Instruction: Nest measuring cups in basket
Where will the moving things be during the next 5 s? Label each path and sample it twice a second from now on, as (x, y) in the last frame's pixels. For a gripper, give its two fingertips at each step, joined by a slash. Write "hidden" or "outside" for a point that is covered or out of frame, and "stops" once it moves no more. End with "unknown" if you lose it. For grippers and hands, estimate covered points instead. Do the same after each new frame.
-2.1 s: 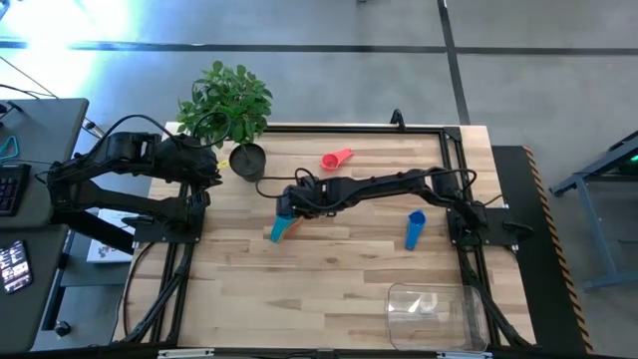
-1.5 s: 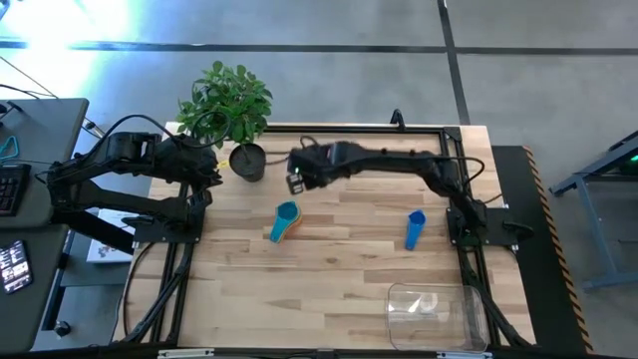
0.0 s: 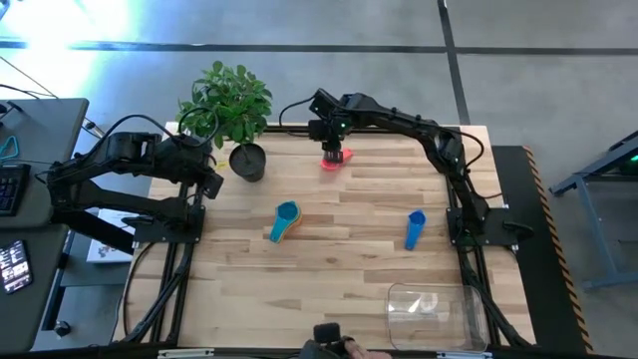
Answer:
red measuring cup: (335, 160) (335, 160) (335, 160) (334, 161) (330, 163) (326, 172) (322, 185) (317, 198) stops
robot's left gripper: (220, 177)/(223, 179) (220, 177)/(223, 179) (220, 177)/(223, 179) (220, 175)/(222, 177) (220, 175)/(222, 177) (221, 183)/(223, 186) (231, 203)/(232, 206) (233, 215)/(234, 218) (240, 224)/(241, 227) (255, 230)/(257, 233) (264, 232)/(266, 234)
robot's right gripper: (323, 149)/(323, 142) (323, 157)/(322, 150) (327, 158)/(326, 152) (329, 158)/(329, 157) (332, 161)/(332, 161) (320, 164)/(320, 164) (317, 176)/(317, 176) (318, 187)/(318, 187) stops

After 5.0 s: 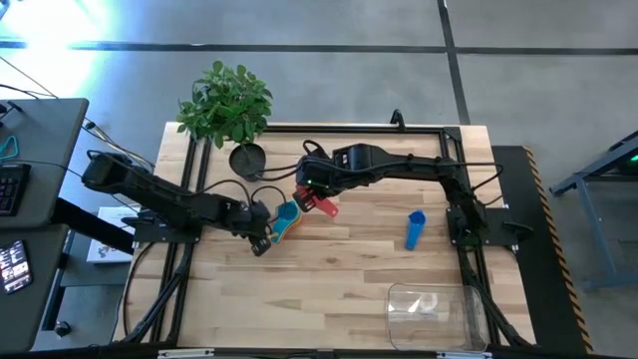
red measuring cup: (314, 201) (314, 200) (314, 199) (314, 199) (313, 202) (301, 205) (285, 207) (287, 215) (290, 220) stops
robot's left gripper: (264, 232)/(266, 234) (273, 233)/(274, 236) (282, 237)/(284, 240) (289, 239)/(291, 242) (273, 243)/(274, 246) (265, 228)/(265, 232) (256, 221)/(256, 224) stops
robot's right gripper: (316, 188)/(316, 188) (315, 187)/(315, 187) (316, 187)/(316, 187) (316, 187)/(316, 187) (316, 188)/(316, 188) (307, 191)/(307, 191) (289, 194)/(289, 194) (292, 205)/(292, 205) (297, 209)/(297, 209) (296, 213)/(296, 213) (295, 214)/(298, 214)

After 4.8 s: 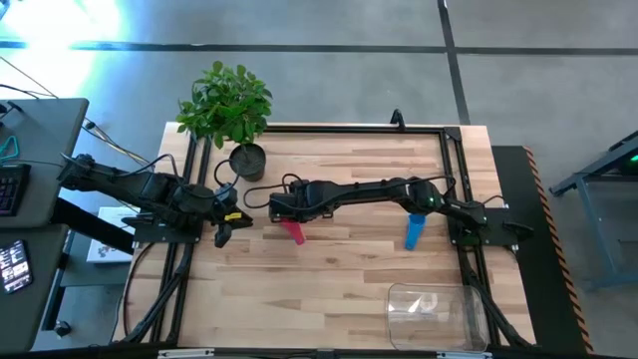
robot's left gripper: (252, 221)/(252, 224) (252, 221)/(252, 224) (249, 221)/(250, 224) (249, 221)/(250, 225) (245, 219)/(245, 222) (241, 213)/(241, 215) (242, 209)/(242, 211) (242, 209)/(242, 211) (242, 209)/(242, 211) (243, 205)/(243, 208) (242, 192)/(243, 195)
robot's right gripper: (296, 214)/(297, 214) (293, 212)/(297, 212) (284, 232)/(287, 231) (254, 237)/(257, 236) (253, 242)/(256, 240) (265, 236)/(268, 234) (275, 239)/(278, 237) (288, 246)/(291, 245) (290, 246)/(293, 244) (291, 232)/(294, 230) (330, 205)/(333, 203)

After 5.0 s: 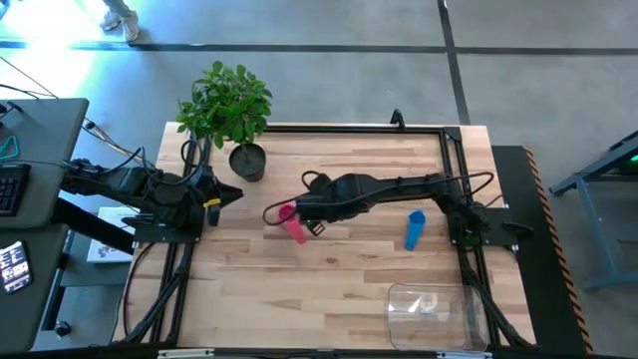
robot's left gripper: (242, 192)/(243, 195) (242, 186)/(243, 189) (239, 176)/(241, 179) (236, 167)/(238, 169) (234, 164)/(236, 166) (234, 164)/(236, 166) (234, 164)/(236, 166) (233, 163)/(236, 166) (231, 159)/(233, 162) stops
robot's right gripper: (330, 205)/(333, 203) (364, 200)/(367, 197) (399, 202)/(402, 201) (417, 215)/(420, 214) (424, 219)/(427, 219) (425, 219)/(428, 219) (424, 222)/(428, 222) (423, 224)/(427, 225) (416, 227)/(419, 229) stops

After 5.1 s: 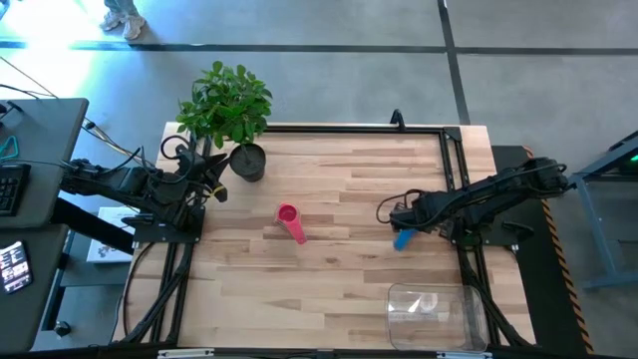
blue measuring cup: (408, 231) (401, 231) (376, 211) (347, 176) (325, 152) (291, 175) (286, 203) (289, 218) (291, 223) stops
robot's left gripper: (228, 155)/(231, 158) (228, 156)/(231, 158) (234, 164)/(236, 166) (245, 191)/(246, 194) (247, 205)/(248, 208) (242, 207)/(243, 210) stops
robot's right gripper: (417, 223)/(419, 223) (410, 221)/(410, 221) (384, 200)/(384, 200) (351, 164)/(351, 164) (331, 132)/(331, 132) (291, 158)/(291, 158) (286, 190)/(286, 190) (289, 205)/(289, 205) (291, 210)/(291, 210) stops

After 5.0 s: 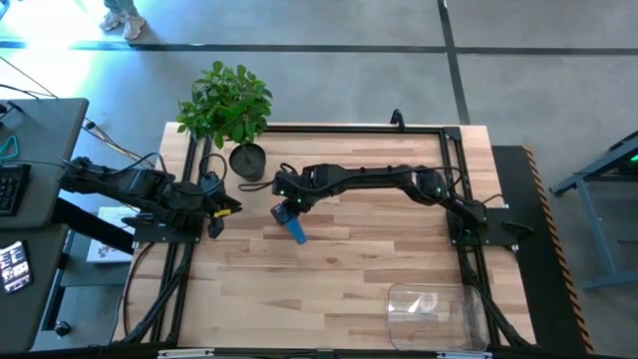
robot's left gripper: (241, 205)/(242, 208) (242, 206)/(242, 209) (241, 209)/(241, 213) (233, 208)/(232, 212) (232, 207)/(231, 210) (232, 207)/(231, 210) (232, 207)/(231, 210) (232, 207)/(231, 210) (232, 207)/(231, 211) (230, 212)/(229, 216) (225, 212)/(224, 216)
robot's right gripper: (290, 211)/(294, 208) (289, 210)/(293, 208) (267, 228)/(271, 226) (250, 222)/(254, 219) (261, 229)/(266, 226) (274, 239)/(279, 237) (282, 247)/(287, 244) (286, 247)/(291, 244) (290, 244)/(295, 242) (284, 246)/(289, 244) (280, 230)/(285, 228)

